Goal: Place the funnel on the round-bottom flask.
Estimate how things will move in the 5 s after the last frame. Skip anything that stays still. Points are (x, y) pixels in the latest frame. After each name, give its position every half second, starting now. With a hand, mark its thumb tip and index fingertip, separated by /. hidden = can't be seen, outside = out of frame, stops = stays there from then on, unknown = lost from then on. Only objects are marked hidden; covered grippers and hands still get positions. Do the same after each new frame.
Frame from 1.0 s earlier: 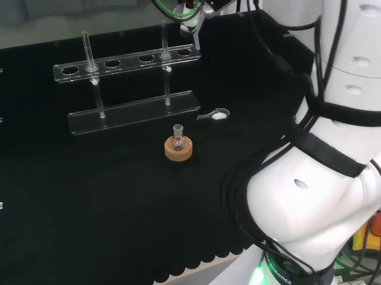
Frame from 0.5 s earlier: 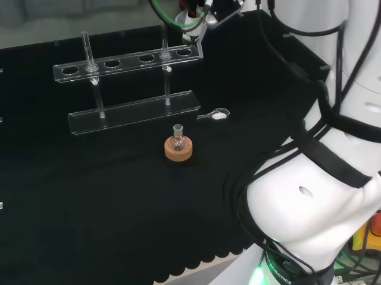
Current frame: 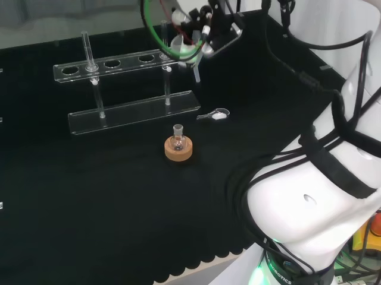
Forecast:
translucent plastic funnel: (188, 55) (175, 79) (175, 86) (175, 94) (176, 100) (177, 102) (178, 104) (180, 106) (182, 107) stops
five-fingered robot hand: (185, 66)/(189, 44) (172, 93)/(178, 69) (171, 100)/(179, 77) (170, 107)/(180, 85) (169, 113)/(181, 91) (170, 115)/(182, 93) (172, 117)/(184, 95) (173, 118)/(186, 96) (176, 120)/(188, 98) (176, 121)/(188, 99) (173, 122)/(186, 100)

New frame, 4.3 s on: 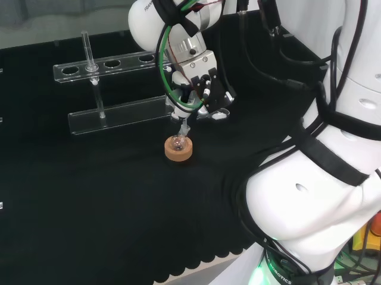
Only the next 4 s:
translucent plastic funnel: (183, 107) (181, 109) (179, 110) (177, 111) (178, 112) (179, 113) (179, 114) (179, 116) (180, 118)
five-fingered robot hand: (177, 121)/(189, 99) (174, 121)/(187, 100) (171, 122)/(185, 101) (168, 123)/(182, 102) (169, 123)/(183, 102) (170, 124)/(183, 103) (170, 119)/(186, 99) (170, 113)/(188, 95) (171, 107)/(191, 90)

